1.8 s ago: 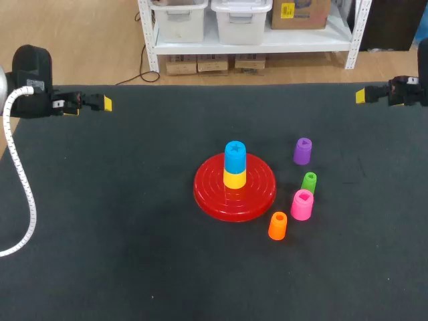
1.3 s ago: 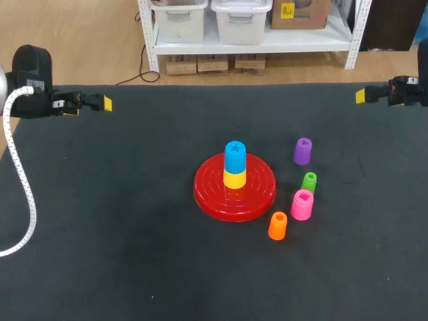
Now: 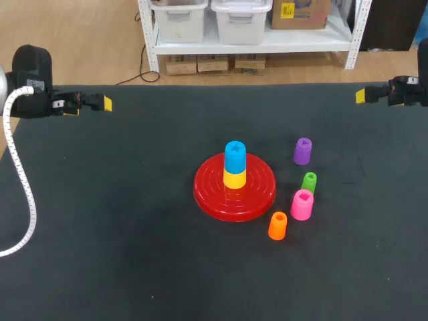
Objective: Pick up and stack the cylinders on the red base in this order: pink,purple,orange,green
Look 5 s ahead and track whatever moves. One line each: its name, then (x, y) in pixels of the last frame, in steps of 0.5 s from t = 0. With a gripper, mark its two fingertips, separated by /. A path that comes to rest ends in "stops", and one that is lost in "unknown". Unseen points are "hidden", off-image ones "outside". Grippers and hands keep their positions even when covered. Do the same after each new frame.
robot's left gripper: (78, 111)/(109, 107) (78, 111)/(109, 107) (80, 111)/(111, 108) (117, 103)/(146, 119) (97, 109)/(110, 141) (90, 114)/(100, 144) (86, 110)/(98, 139) stops
robot's right gripper: (359, 99)/(389, 101) (359, 99)/(389, 101) (359, 99)/(389, 101) (359, 99)/(389, 101) (359, 99)/(389, 101) (359, 99)/(389, 101) (359, 99)/(389, 101) (359, 99)/(389, 101) (343, 106)/(373, 103) (291, 153)/(320, 134) (290, 193)/(317, 163)

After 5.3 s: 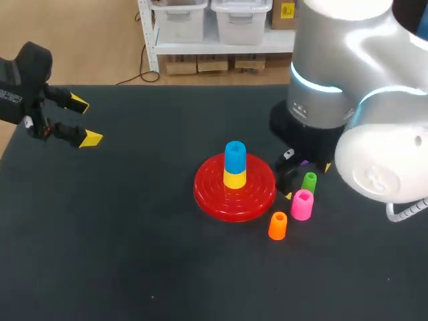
pink cylinder: (302, 205) (302, 205) (302, 205) (302, 205) (302, 205) (302, 205) (302, 205) (302, 205) (302, 200) (301, 195) (301, 190)
robot's right gripper: (289, 194)/(321, 170) (289, 197)/(331, 185) (286, 196)/(330, 194) (277, 192)/(321, 191) (277, 193)/(322, 192) (279, 189)/(323, 197) (287, 192)/(331, 206) (289, 190)/(331, 206) (293, 196)/(324, 206) (297, 197)/(317, 204) (295, 183)/(312, 188)

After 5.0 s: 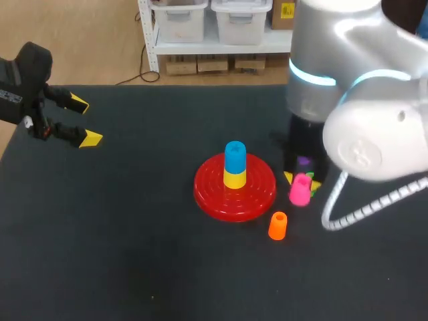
pink cylinder: (301, 190) (272, 137) (242, 134) (238, 136) (237, 138) (236, 140) stops
robot's right gripper: (295, 183)/(312, 188) (267, 129)/(285, 135) (235, 127)/(253, 129) (231, 129)/(249, 131) (227, 131)/(244, 133) (226, 133)/(243, 135) (229, 117)/(269, 125) (267, 110)/(312, 124) (294, 121)/(333, 139) (294, 131)/(328, 149) (294, 133)/(326, 150)

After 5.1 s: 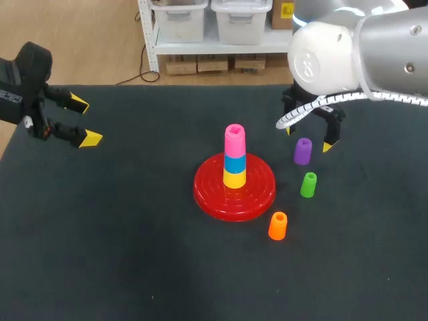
purple cylinder: (303, 151) (303, 151) (302, 148) (291, 125) (267, 102) (248, 105) (244, 103) (243, 105) (242, 107) (237, 114) (238, 122)
robot's right gripper: (294, 134)/(326, 151) (295, 139)/(322, 153) (301, 145)/(312, 151) (288, 116)/(301, 122) (271, 85)/(287, 92) (238, 98)/(255, 103) (251, 91)/(264, 101) (249, 97)/(264, 104) (239, 98)/(256, 101) (231, 104)/(248, 105) (232, 113)/(249, 113)

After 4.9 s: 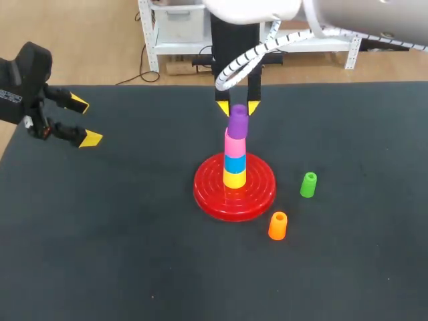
robot's right gripper: (232, 114)/(250, 113) (231, 113)/(248, 113) (229, 111)/(246, 111) (230, 113)/(247, 113) (227, 115)/(244, 115) (230, 117)/(246, 117) (217, 89)/(258, 91) (252, 155)/(305, 151) (264, 199)/(313, 194) (259, 202)/(308, 195) (257, 212)/(305, 206)

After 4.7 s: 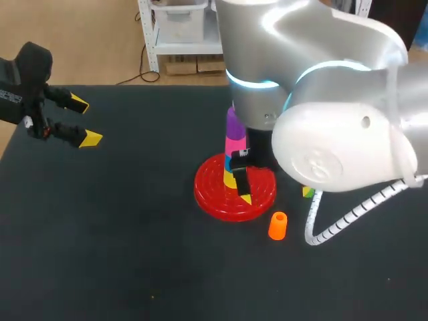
orange cylinder: (278, 226) (278, 226) (278, 226) (278, 226) (278, 226) (270, 177) (261, 116) (244, 96) (236, 101) stops
robot's right gripper: (255, 200)/(304, 193) (261, 218)/(308, 212) (264, 222)/(310, 218) (271, 224)/(294, 221) (273, 223)/(287, 222) (273, 194)/(288, 192) (261, 109)/(277, 109) (235, 91)/(251, 89) (231, 95)/(246, 93) (232, 101)/(247, 100) (227, 85)/(255, 86)

